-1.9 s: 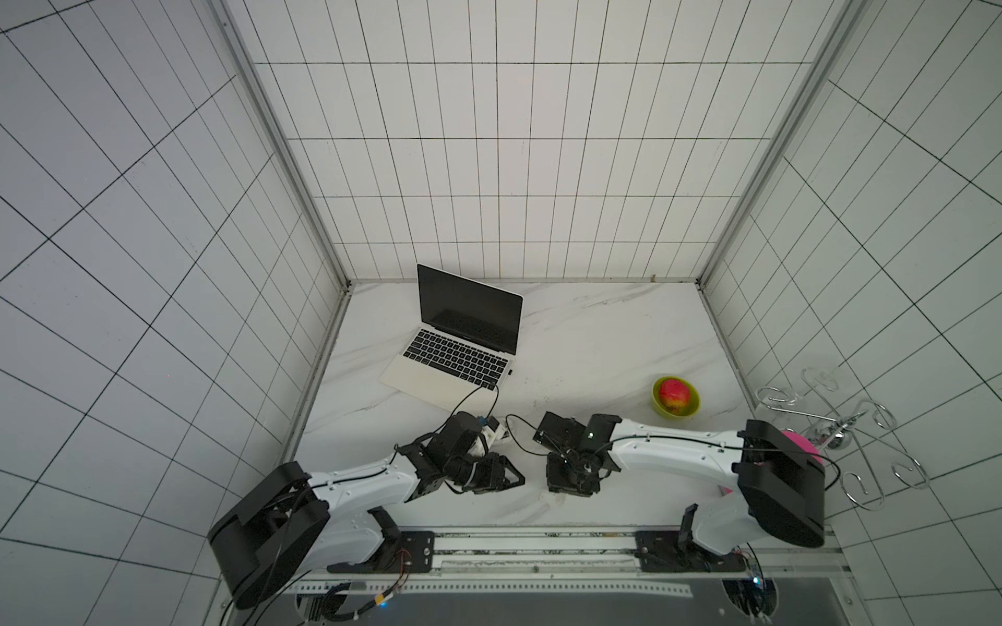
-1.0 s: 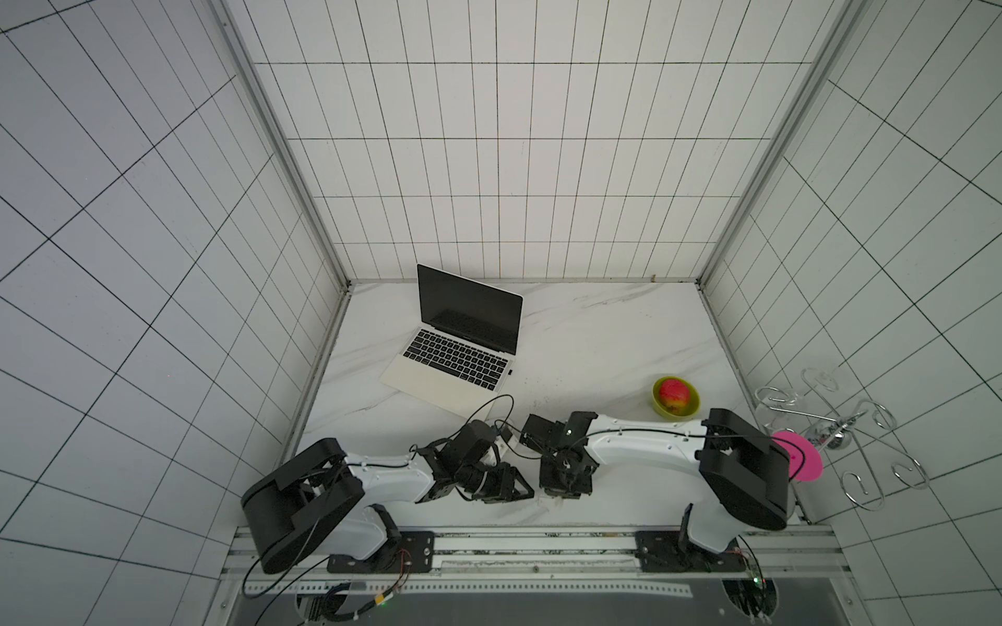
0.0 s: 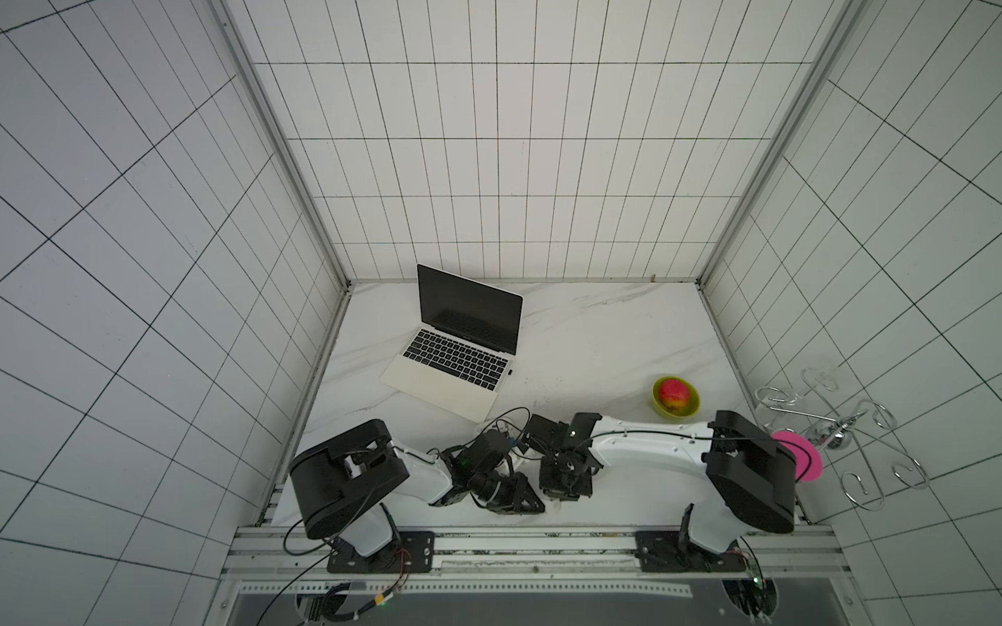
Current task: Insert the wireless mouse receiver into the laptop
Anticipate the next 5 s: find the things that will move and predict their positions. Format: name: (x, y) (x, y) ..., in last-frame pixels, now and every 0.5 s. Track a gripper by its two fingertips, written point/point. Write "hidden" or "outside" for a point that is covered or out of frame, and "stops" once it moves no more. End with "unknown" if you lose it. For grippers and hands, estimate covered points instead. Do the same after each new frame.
white wireless mouse: (495, 432) (495, 432) (495, 432) (495, 432) (495, 432) (495, 432) (495, 432) (495, 430) (508, 435) (538, 451) (556, 463)
white mouse battery cover: (553, 502) (547, 483) (530, 413) (534, 404) (542, 408) (552, 419) (557, 428) (560, 433) (570, 433) (580, 438) (581, 452)
robot's left gripper: (539, 511)/(543, 510) (541, 492)/(542, 492) (521, 417)/(521, 417) (526, 413)/(526, 412) (508, 398)/(521, 398) (472, 406)/(499, 435) (471, 412)/(488, 448) (474, 421)/(487, 453) (486, 427)/(495, 446) (524, 451)/(529, 473) (544, 454)/(547, 477)
robot's right gripper: (553, 498)/(560, 499) (559, 458)/(580, 463) (553, 406)/(565, 410) (541, 399)/(540, 401) (545, 406)/(546, 406) (554, 426)/(555, 426) (554, 431)/(554, 431) (556, 438)/(557, 438) (567, 439)/(568, 439) (579, 441)/(580, 442) (579, 455)/(580, 456)

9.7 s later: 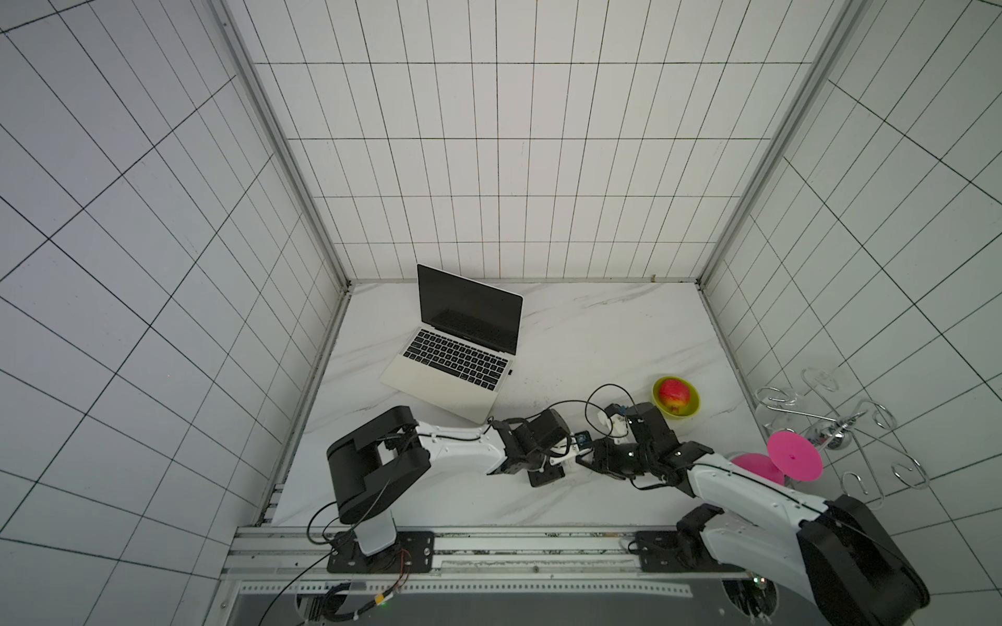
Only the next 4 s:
white wireless mouse: (565, 463) (564, 454) (561, 425) (564, 416) (568, 415) (560, 411) (534, 427) (529, 438) (526, 444)
white mouse battery cover: (573, 463) (571, 453) (566, 420) (567, 408) (571, 408) (571, 401) hidden hidden hidden
robot's left gripper: (553, 453)/(560, 475) (553, 453)/(560, 473) (541, 429)/(554, 443) (553, 427)/(561, 440) (557, 431)/(563, 442) (467, 377)/(498, 380) (422, 371)/(457, 363) (409, 368)/(445, 357) (360, 361)/(398, 346)
robot's right gripper: (577, 461)/(588, 464) (580, 451)/(601, 457) (592, 412)/(607, 417) (568, 420)/(567, 409) (563, 419)/(561, 411) (550, 403)/(564, 393) (520, 437)/(529, 416) (517, 456)/(530, 421) (616, 358)/(655, 356)

